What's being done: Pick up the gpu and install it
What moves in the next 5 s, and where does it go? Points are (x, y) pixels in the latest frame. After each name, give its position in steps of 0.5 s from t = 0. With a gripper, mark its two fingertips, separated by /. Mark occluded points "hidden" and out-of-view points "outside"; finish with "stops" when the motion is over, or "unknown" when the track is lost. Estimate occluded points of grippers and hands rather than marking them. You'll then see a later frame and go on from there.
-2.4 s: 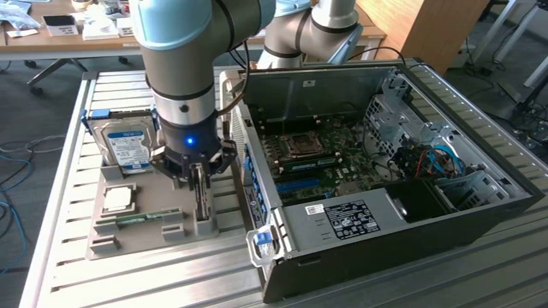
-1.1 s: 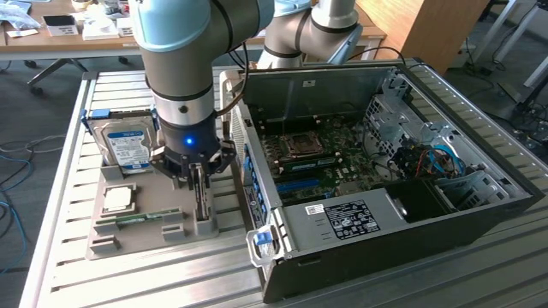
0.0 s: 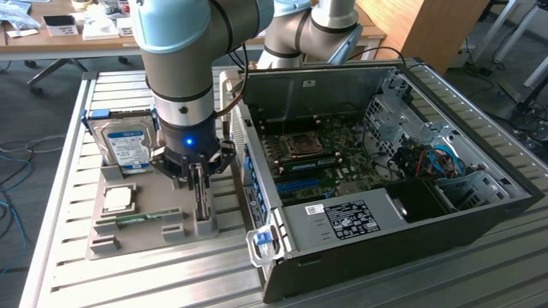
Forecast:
graphics card: (200, 187) (200, 187) (200, 187) (200, 187) (200, 187) (200, 187) (200, 186) (200, 186) (199, 182) (198, 175) (197, 169)
gripper: (208, 186)/(193, 188) (208, 186)/(193, 188) (207, 186)/(194, 188) (205, 187)/(196, 188) (205, 187)/(196, 188) (205, 187)/(196, 188) (205, 187)/(196, 188) (205, 186)/(196, 188) (205, 183)/(195, 185) (204, 177)/(194, 179) (203, 170)/(193, 171)

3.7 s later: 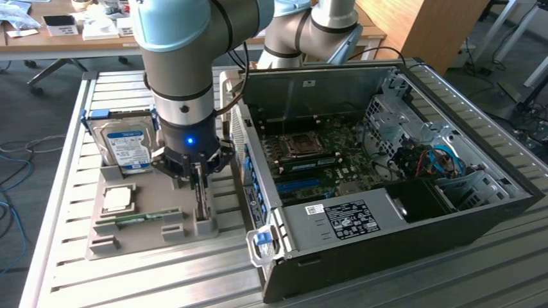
graphics card: (200, 186) (199, 179) (198, 173) (197, 166) (196, 159) (194, 153) (194, 153) (194, 152) (193, 150) stops
gripper: (205, 186)/(195, 187) (204, 181)/(195, 183) (204, 175)/(194, 176) (203, 166)/(192, 168) (202, 158)/(191, 159) (201, 153)/(190, 155) (201, 153)/(190, 155) (201, 153)/(190, 154) (200, 149)/(189, 151) stops

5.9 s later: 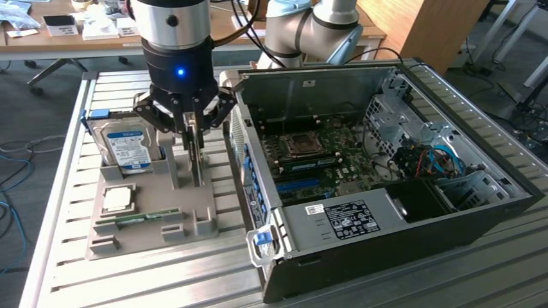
graphics card: (193, 145) (193, 144) (193, 143) (193, 143) (192, 140) (192, 138) (192, 135) (192, 131) (191, 127) stops
gripper: (200, 147)/(189, 148) (200, 144)/(189, 146) (200, 144)/(189, 145) (200, 144)/(189, 145) (200, 144)/(188, 145) (199, 141)/(188, 143) (199, 137)/(187, 138) (198, 132)/(186, 133) stops

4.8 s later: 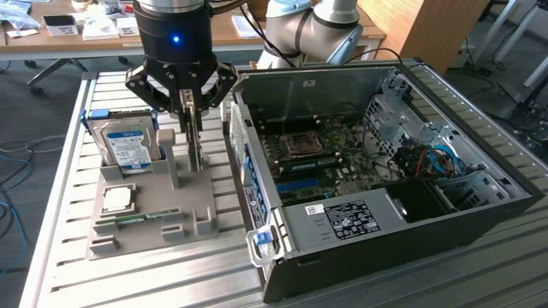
graphics card: (191, 127) (190, 126) (190, 124) (190, 121) (190, 120) (190, 120) (190, 119) (190, 117) (189, 115) stops
gripper: (198, 129)/(186, 130) (198, 129)/(186, 130) (197, 126)/(185, 127) (197, 123)/(185, 124) (197, 123)/(185, 124) (197, 123)/(185, 124) (197, 122)/(185, 123) (196, 119)/(184, 120) stops

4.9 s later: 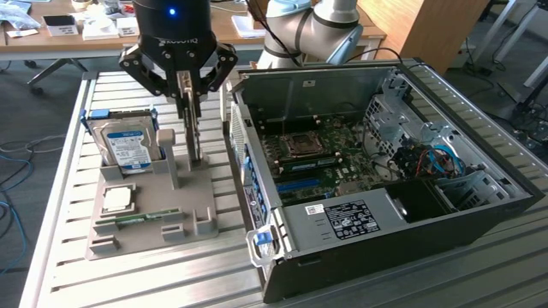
graphics card: (188, 112) (188, 108) (187, 104) (187, 102) (187, 100) (187, 99) (187, 98) (188, 98) (191, 97) (193, 97) (196, 97)
gripper: (196, 116)/(184, 117) (195, 111)/(183, 112) (195, 108)/(182, 109) (195, 105)/(182, 106) (195, 105)/(182, 106) (194, 103)/(182, 104) (194, 103)/(181, 104) (195, 102)/(182, 103) (198, 102)/(185, 103) (200, 102)/(188, 103) (203, 102)/(190, 103)

